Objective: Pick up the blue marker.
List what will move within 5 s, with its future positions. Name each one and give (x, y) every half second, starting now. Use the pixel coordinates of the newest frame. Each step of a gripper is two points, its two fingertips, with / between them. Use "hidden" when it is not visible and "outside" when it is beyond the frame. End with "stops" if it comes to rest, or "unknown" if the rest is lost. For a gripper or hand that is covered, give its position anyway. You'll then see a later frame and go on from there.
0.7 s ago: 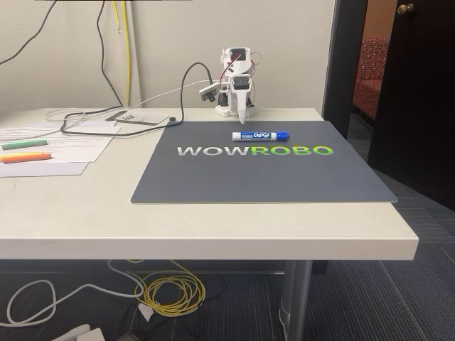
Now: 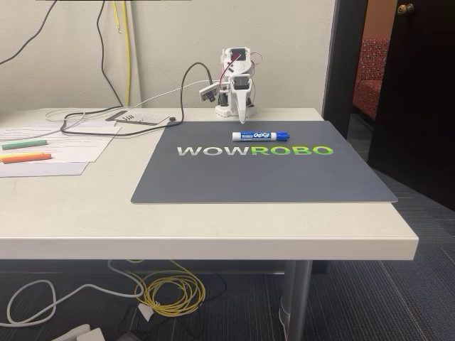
gripper: (242, 123)/(242, 123) (242, 123)/(242, 123) (242, 123)/(242, 123) (242, 123)/(242, 123) (244, 119)/(244, 116) (253, 117)/(253, 116) (257, 130)/(257, 131) (256, 135)/(257, 138) (255, 136)/(256, 140) (255, 137)/(256, 139) (258, 130)/(259, 131)

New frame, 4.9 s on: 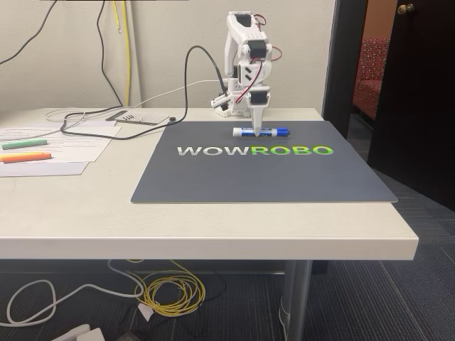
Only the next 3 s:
blue Expo marker: (261, 132) (259, 113) (257, 95) (255, 78) (254, 69) stops
gripper: (257, 134)/(258, 135) (262, 108)/(262, 107) (254, 87)/(254, 85) (250, 82)/(250, 78) (249, 74)/(248, 70) stops

